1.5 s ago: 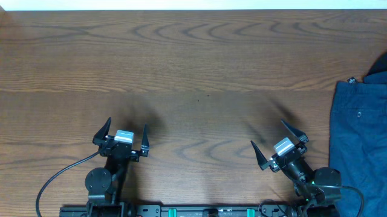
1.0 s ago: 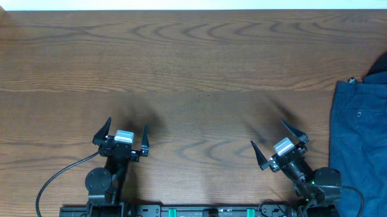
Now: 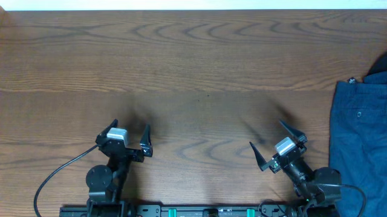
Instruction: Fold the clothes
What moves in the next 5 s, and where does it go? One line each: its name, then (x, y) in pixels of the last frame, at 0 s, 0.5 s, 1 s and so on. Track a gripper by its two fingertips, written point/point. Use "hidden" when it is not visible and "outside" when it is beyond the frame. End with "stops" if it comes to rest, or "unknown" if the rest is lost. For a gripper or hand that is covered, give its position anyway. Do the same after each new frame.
dark blue shorts: (364, 148) (364, 148) (364, 148) (364, 148) (364, 148) (364, 148) (364, 148) (354, 144) (313, 131) (271, 119) (253, 112)
robot's left gripper: (118, 120)/(148, 124) (132, 130)/(157, 131) (119, 102)/(150, 101) (120, 97)/(151, 99) (120, 99)/(151, 100) (121, 98)/(152, 100) (122, 98)/(152, 99) (121, 97)/(152, 99) (109, 104)/(142, 104) (105, 105)/(139, 105) (130, 104)/(144, 103)
robot's right gripper: (251, 142)/(278, 122) (253, 139)/(279, 123) (245, 112)/(268, 107) (279, 75)/(307, 85) (333, 84)/(355, 100) (334, 87)/(352, 100) (341, 97)/(341, 98) (356, 60)/(356, 60) (235, 50)/(235, 50) (211, 63)/(230, 60) (282, 68)/(282, 68)

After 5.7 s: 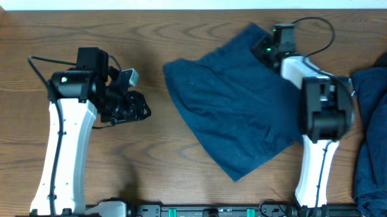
dark blue shorts: (247, 100) (231, 100) (227, 101) (211, 107) (204, 115) (204, 124) (201, 124) (202, 122) (203, 121) stops
robot's left gripper: (137, 112)/(150, 111) (131, 108)/(153, 107) (147, 102)/(148, 102) (135, 120)/(135, 120) (118, 126)/(119, 126) (115, 129)/(115, 129) (121, 114)/(121, 114) (147, 95)/(147, 95) (152, 98)/(153, 98) (153, 94)/(156, 94) (167, 77)/(168, 78)
robot's right gripper: (250, 46)/(250, 46) (209, 50)/(210, 51) (266, 64)/(271, 66) (264, 116)/(273, 118) (251, 132)/(251, 132) (285, 148)/(292, 149) (283, 124)/(283, 124) (284, 93)/(286, 93) (272, 79)/(272, 79) (261, 52)/(261, 52) (284, 41)/(285, 41)

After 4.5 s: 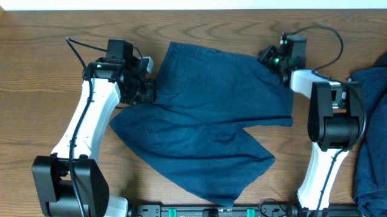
dark blue shorts: (204, 119) (204, 119) (191, 115) (174, 110) (179, 112) (194, 117) (200, 119) stops
robot's left gripper: (153, 93)/(156, 93) (168, 77)/(169, 78) (162, 78)/(163, 79) (124, 82)/(125, 82) (131, 87)/(133, 87) (134, 84)/(136, 84) (160, 91)/(161, 91) (159, 98)/(161, 98) stops
robot's right gripper: (260, 49)/(260, 49) (285, 42)/(286, 43) (280, 78)/(282, 78) (256, 83)/(268, 86) (245, 92)/(245, 92) (281, 92)/(294, 95) (282, 62)/(292, 67) (271, 53)/(278, 58) (268, 58)/(273, 64) (270, 60)/(274, 65) (268, 59)/(271, 62)

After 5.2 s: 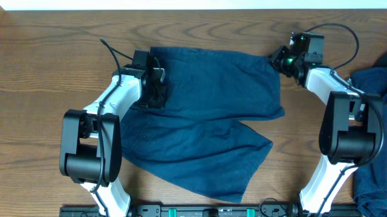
dark blue shorts: (200, 119) (204, 118) (210, 116) (215, 116) (221, 116) (219, 113) (191, 101) (184, 98) (184, 98) (185, 97) (187, 95)
robot's left gripper: (158, 101)/(162, 101) (158, 101)/(161, 102) (158, 98)/(163, 98) (151, 96)/(152, 96) (164, 77)/(165, 77) (185, 78)/(185, 78) (135, 73)/(135, 73) (134, 74)/(134, 74) (133, 82)/(134, 82) (139, 111)/(141, 110) (141, 121)/(143, 120)
robot's right gripper: (268, 53)/(268, 53) (283, 39)/(293, 47) (274, 87)/(278, 89) (293, 90)/(296, 91) (292, 72)/(301, 76) (280, 79)/(288, 82) (264, 83)/(275, 86) (254, 114)/(259, 115) (263, 109)/(273, 112) (250, 108)/(260, 110) (254, 107)/(254, 107)

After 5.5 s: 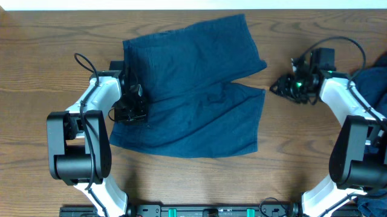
dark blue shorts: (189, 92) (189, 92) (192, 94) (196, 95) (197, 95) (197, 94) (202, 93) (205, 92) (204, 92) stops
robot's left gripper: (139, 121)/(146, 119) (138, 120)/(148, 118) (138, 120)/(148, 118) (138, 124)/(148, 122) (126, 120)/(138, 118) (124, 140)/(141, 136) (127, 148)/(144, 144) (131, 157)/(146, 151) (132, 149)/(141, 142) (135, 144)/(136, 144) (127, 150)/(137, 143)
robot's right gripper: (271, 89)/(280, 94) (252, 141)/(263, 144) (258, 159)/(258, 159) (272, 158)/(285, 159) (272, 116)/(283, 120) (264, 99)/(266, 100) (276, 95)/(281, 97) (286, 105)/(298, 112) (284, 126)/(298, 133) (282, 139)/(296, 146) (270, 157)/(284, 165)

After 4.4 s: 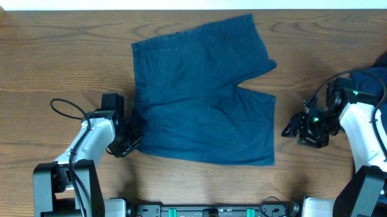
dark blue shorts: (202, 93) (201, 93) (202, 93) (203, 93) (205, 93) (206, 92) (206, 92) (206, 92) (201, 97) (197, 104) (193, 102)
robot's left gripper: (135, 144)/(136, 144) (129, 149)/(137, 143) (126, 151)/(137, 143) (126, 152)/(137, 144) (126, 152)/(139, 143) (128, 138)/(132, 135) (130, 147)/(143, 138) (132, 147)/(143, 140) (138, 152)/(139, 152) (132, 162)/(132, 162) (128, 157)/(129, 156)
robot's right gripper: (283, 135)/(297, 142) (273, 154)/(287, 162) (262, 158)/(268, 163) (267, 167)/(267, 167) (270, 160)/(270, 160) (271, 160)/(271, 160) (272, 160)/(272, 160) (272, 160)/(272, 160) (274, 159)/(274, 159) (290, 140)/(290, 140) (300, 96)/(300, 96)

